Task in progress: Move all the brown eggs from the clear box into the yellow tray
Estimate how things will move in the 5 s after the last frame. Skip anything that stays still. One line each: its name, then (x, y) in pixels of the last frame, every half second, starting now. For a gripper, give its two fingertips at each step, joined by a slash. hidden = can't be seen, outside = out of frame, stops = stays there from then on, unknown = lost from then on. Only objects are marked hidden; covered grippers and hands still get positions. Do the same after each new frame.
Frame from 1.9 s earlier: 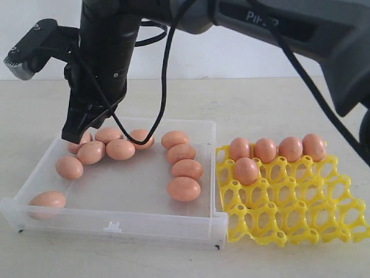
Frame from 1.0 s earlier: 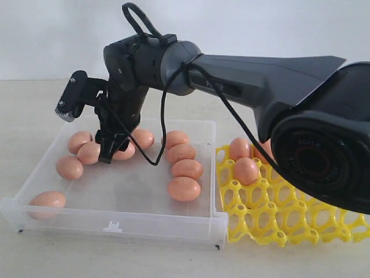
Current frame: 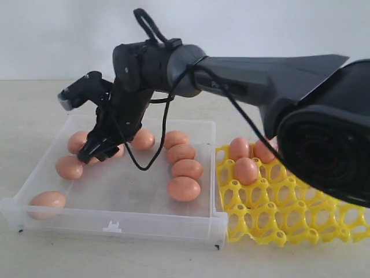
brown egg: (111, 148) (168, 145) (225, 141) (279, 138) (273, 151) (271, 169) stops
robot's right gripper: (99, 158)/(116, 141) (190, 64)/(218, 64) (320, 65)/(335, 69) (268, 141)/(282, 137) (259, 158)/(274, 155) (258, 159)/(278, 154) (255, 126)/(275, 123) (141, 96)/(166, 75) (127, 86)/(127, 86) (167, 131)/(167, 131) (172, 181)/(183, 156)

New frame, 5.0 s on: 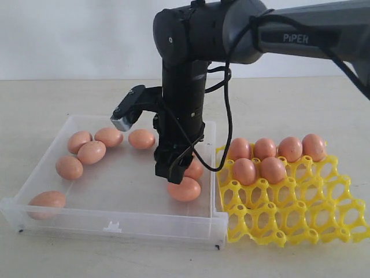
brown egg: (184, 189) (181, 156) (176, 102) (171, 48) (199, 22) (249, 15) (301, 20) hidden (254, 55) (284, 109) (302, 147)
brown egg: (187, 170) (189, 168) (192, 166) (194, 164) stops
brown egg: (142, 139) (140, 139) (137, 140) (135, 140) stops
robot's right gripper: (172, 181)/(183, 156) (170, 192)/(181, 167) (174, 197)/(183, 176) (104, 53)/(131, 42) (300, 56)/(334, 54) outside (277, 22)/(299, 11) (326, 7)/(353, 6) (245, 40)/(258, 39) (277, 120)/(297, 111) (296, 151)/(319, 145)

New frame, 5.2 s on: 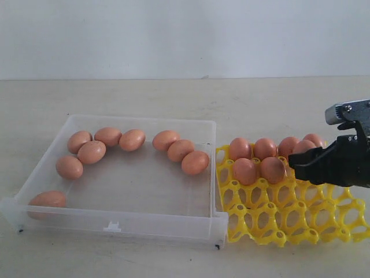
brown egg: (304, 155) (300, 163) (299, 164) (299, 166) stops
brown egg: (181, 151) (181, 151) (181, 151) (181, 151) (181, 151) hidden hidden hidden (143, 122) (184, 80) (171, 33)
brown egg: (195, 163) (195, 163) (195, 163) (195, 163) (195, 163) (197, 160) (199, 157) (195, 155) (183, 152) (172, 155) (165, 154)
robot's right gripper: (292, 159)/(314, 154) (289, 167)/(311, 163) (286, 163)/(311, 160) (290, 137)/(316, 134) (160, 58)/(160, 57) (180, 155)/(179, 132) (179, 166)/(180, 137) (174, 164)/(177, 141) (118, 139)/(136, 120) (171, 92)/(198, 81) (151, 38)/(174, 43)

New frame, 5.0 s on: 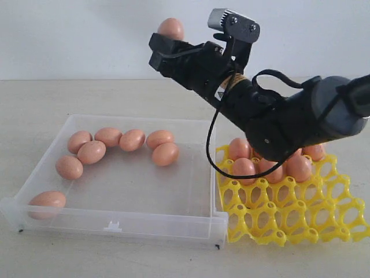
brown egg: (171, 33) (306, 89) (330, 134) (343, 149) (326, 154) (327, 153) (326, 158) (326, 163) (326, 167) stops
robot's right gripper: (151, 38)/(174, 43) (286, 95)/(305, 97) (318, 147)/(344, 147) (325, 148)/(353, 149) (315, 161)/(341, 162) (316, 160)/(342, 161) (316, 165)/(342, 166) (314, 163)/(344, 164) (319, 51)/(341, 56) (168, 43)/(168, 43) (190, 136)/(190, 136)

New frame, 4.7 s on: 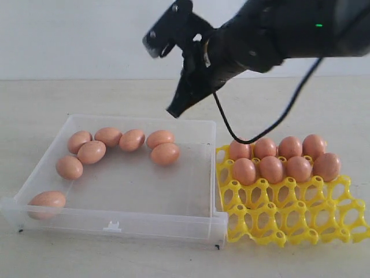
brown egg: (165, 154) (165, 154) (165, 159) (164, 163) hidden (292, 88) (269, 144) (257, 181) (250, 187) (250, 191) (251, 193)
robot's right gripper: (190, 82)/(190, 82) (175, 154)/(174, 136) (161, 167)/(161, 137) (161, 174)/(164, 152) (88, 113)/(109, 98) (260, 37)/(289, 40) (247, 180)/(261, 169) (246, 183)/(260, 174) (236, 197)/(251, 183) (238, 187)/(256, 173) (232, 172)/(251, 156)

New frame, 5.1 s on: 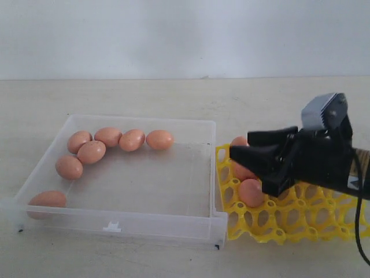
brown egg: (160, 140) (160, 140) (160, 140) hidden hidden hidden (317, 80) (324, 78) (276, 158) (288, 172) (286, 177)
robot's right gripper: (231, 150)/(249, 136) (203, 100)/(203, 100) (159, 156)/(164, 132) (151, 147)/(158, 125) (153, 154)/(161, 135) (138, 139)/(153, 122) (273, 83)/(304, 84) (299, 77)/(314, 76) (265, 165)/(281, 156) (277, 175)/(296, 166) (274, 183)/(293, 175)

